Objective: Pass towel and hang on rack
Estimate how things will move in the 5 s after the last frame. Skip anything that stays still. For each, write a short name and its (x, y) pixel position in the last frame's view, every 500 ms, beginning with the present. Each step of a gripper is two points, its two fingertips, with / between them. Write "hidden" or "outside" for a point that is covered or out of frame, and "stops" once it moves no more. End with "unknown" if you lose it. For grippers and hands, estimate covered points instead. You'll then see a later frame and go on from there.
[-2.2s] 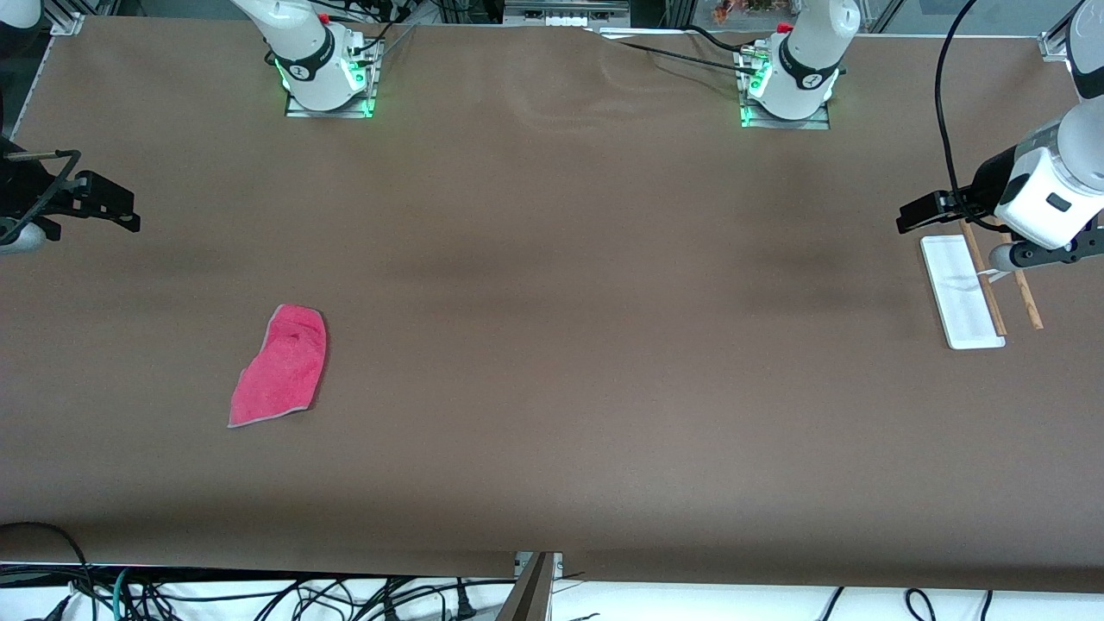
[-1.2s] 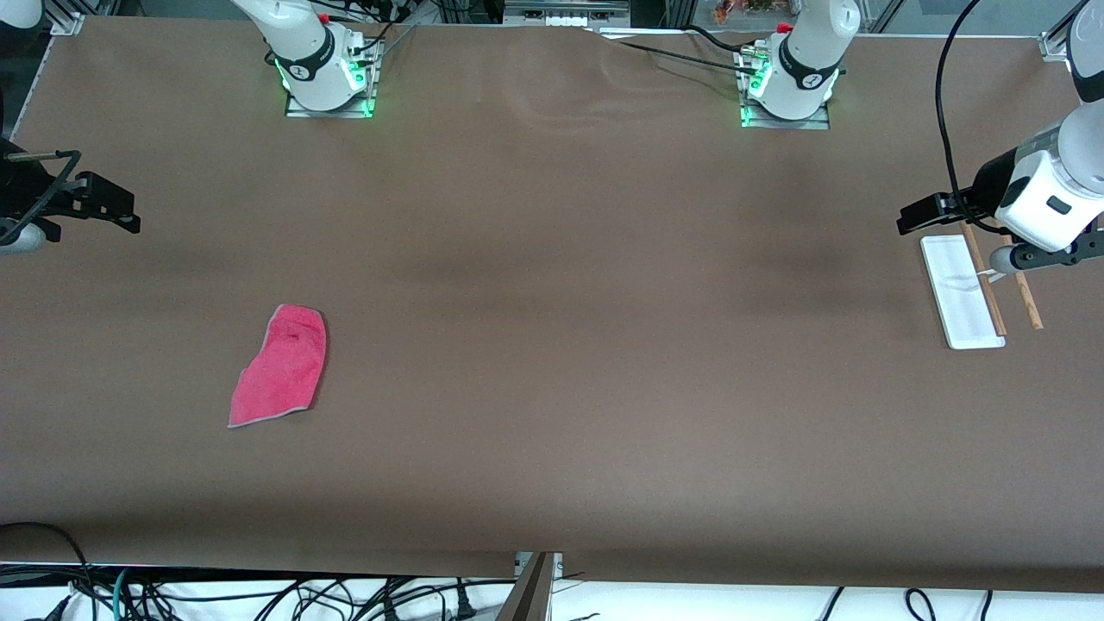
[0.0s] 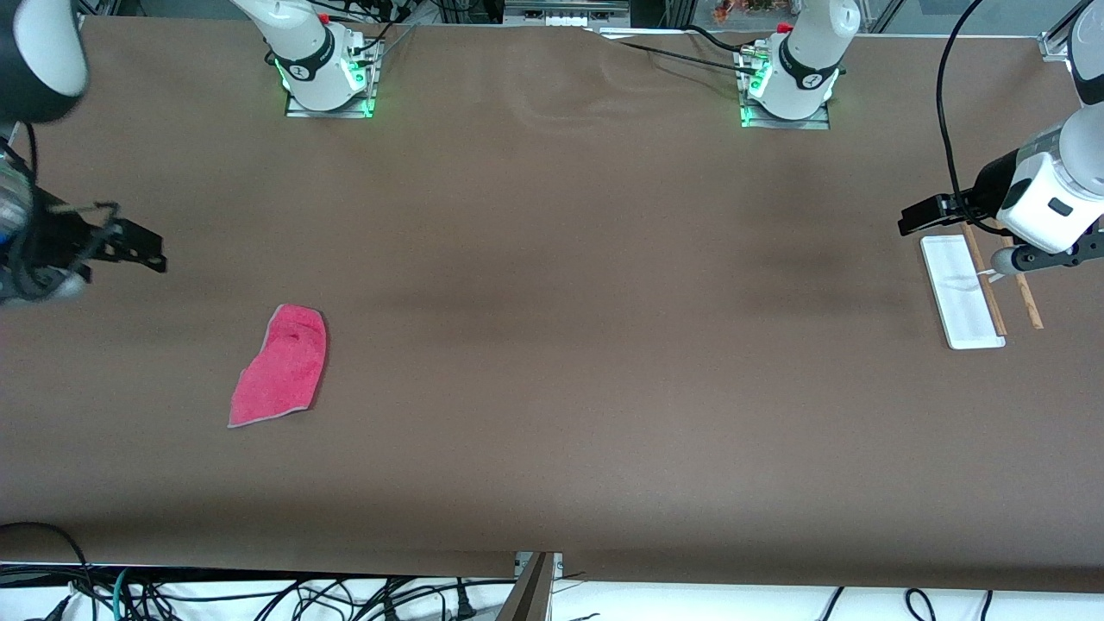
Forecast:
pink towel: (283, 367) (283, 367) (283, 367) (283, 367) (283, 367) (283, 367) (284, 366) (299, 362) (342, 350) (427, 324) (510, 297)
robot's right gripper: (89, 274)/(159, 265) (181, 344)/(240, 332) (238, 384)/(289, 372) (269, 394)/(315, 383) (276, 393)/(321, 386) (292, 393)/(315, 390) (299, 397)/(300, 397) (277, 381)/(278, 381) (306, 354)/(307, 354) (414, 308)/(416, 308) (501, 277)/(502, 277)

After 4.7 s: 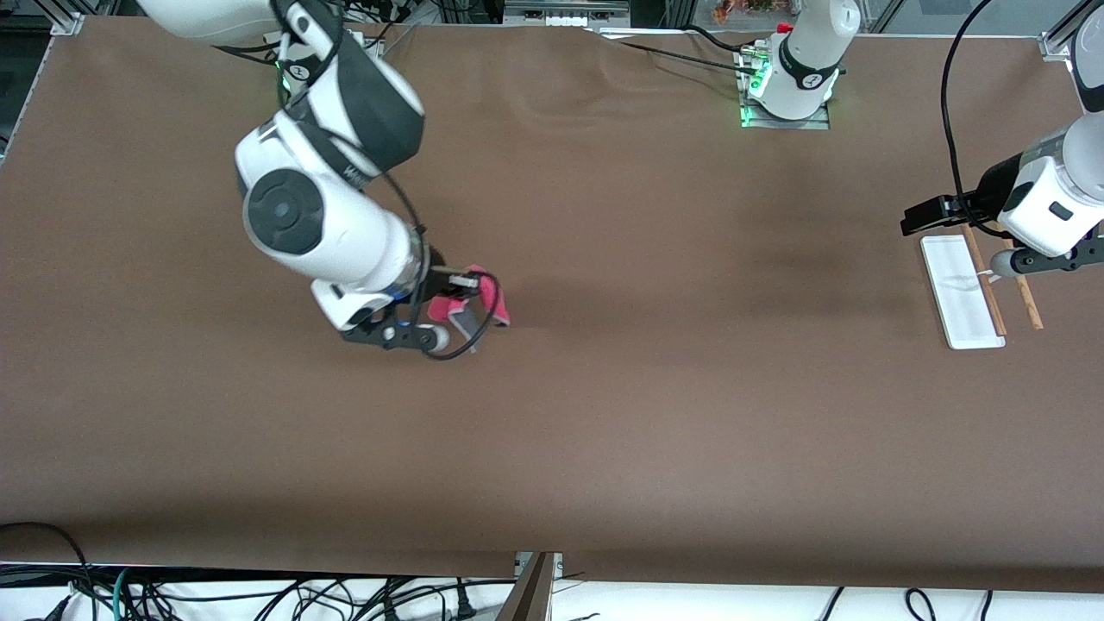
pink towel: (469, 310) (535, 289) (561, 281) (587, 272) (605, 267) stops
robot's left gripper: (904, 228)/(964, 219) (881, 225)/(938, 236) (863, 245)/(897, 277) (808, 257)/(828, 299) (727, 287)/(745, 333) (671, 276)/(688, 325) (656, 269)/(670, 317) (649, 254)/(658, 304) (643, 238)/(649, 289) (637, 231)/(638, 282) (626, 236)/(626, 266)
robot's right gripper: (457, 294)/(458, 295) (524, 268)/(525, 268) (574, 254)/(575, 254) (595, 250)/(596, 250) (606, 242)/(607, 242) stops

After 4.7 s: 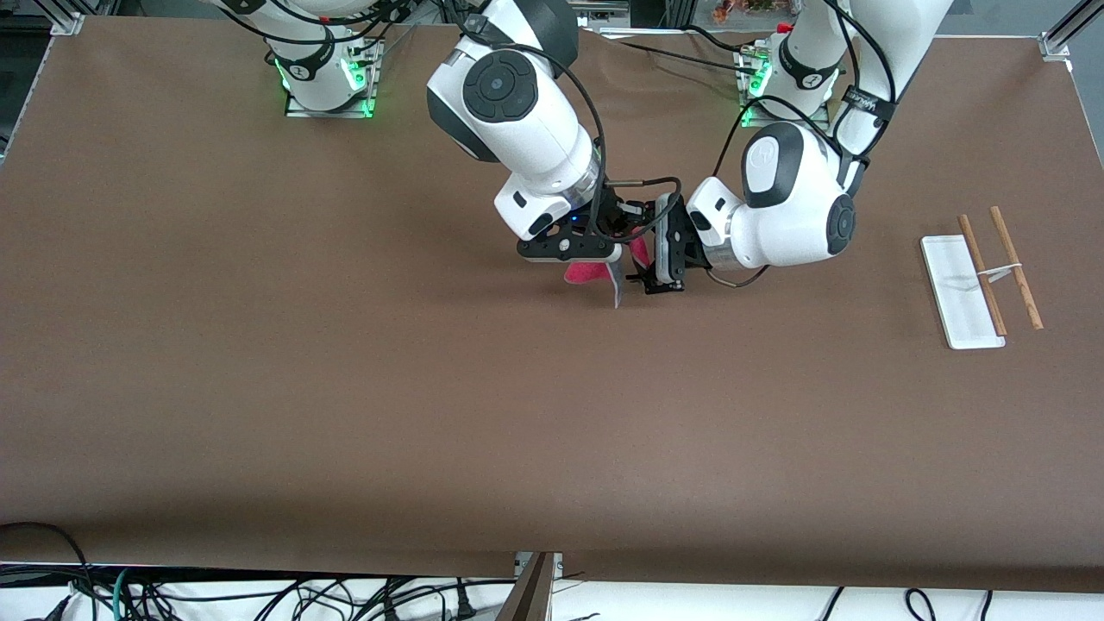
pink towel: (609, 267) (609, 267) (620, 273) (656, 284) (727, 288) (843, 286) (944, 283) (989, 276) (999, 271) (1002, 268) (992, 272)
robot's left gripper: (631, 228)/(632, 277) (627, 245)/(627, 259) (631, 254)/(631, 255) (651, 262)/(651, 263) (748, 265)/(748, 266) (886, 260)/(886, 261) (972, 259)/(972, 260) (1015, 249)/(1015, 250) (1042, 237)/(1042, 238) (1045, 234)/(1046, 240) (1056, 221)/(1061, 253)
robot's right gripper: (613, 239)/(614, 239) (613, 239)/(614, 239) (602, 241)/(621, 240) (561, 255)/(618, 255) (394, 313)/(451, 312) (228, 346)/(289, 351) (85, 328)/(158, 322) (48, 268)/(128, 264) (68, 239)/(144, 235) (50, 235)/(124, 231) (52, 239)/(126, 235)

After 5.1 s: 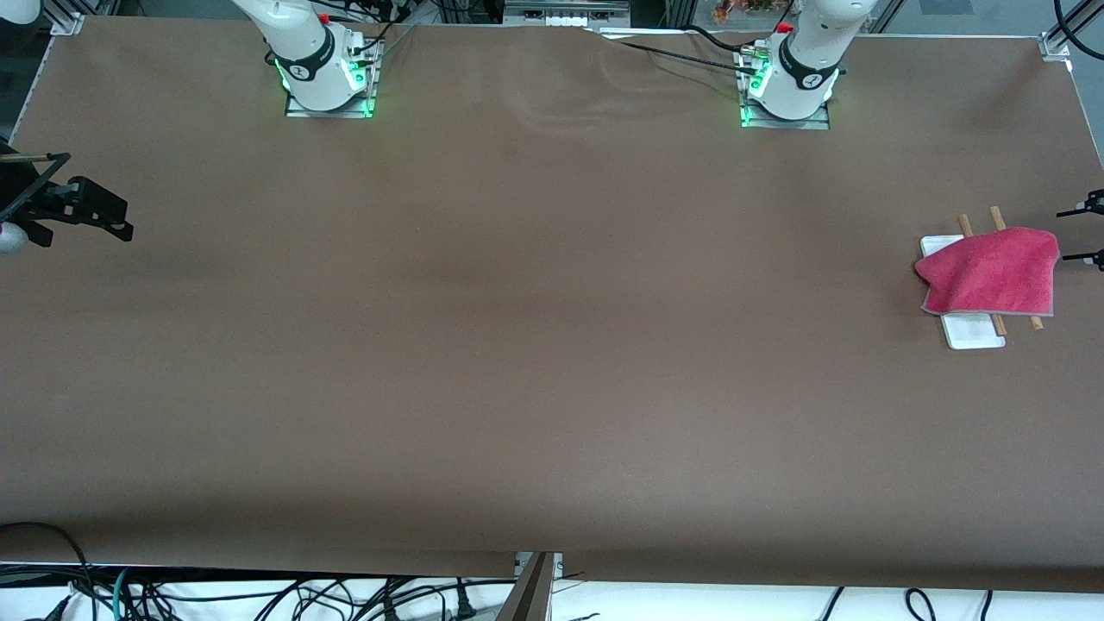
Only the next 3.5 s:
robot's left gripper: (1058, 219)/(1064, 255) outside outside outside (1093, 207)/outside (1020, 198)/(1089, 214) (957, 200)/(1027, 194) (946, 214)/(1012, 210)

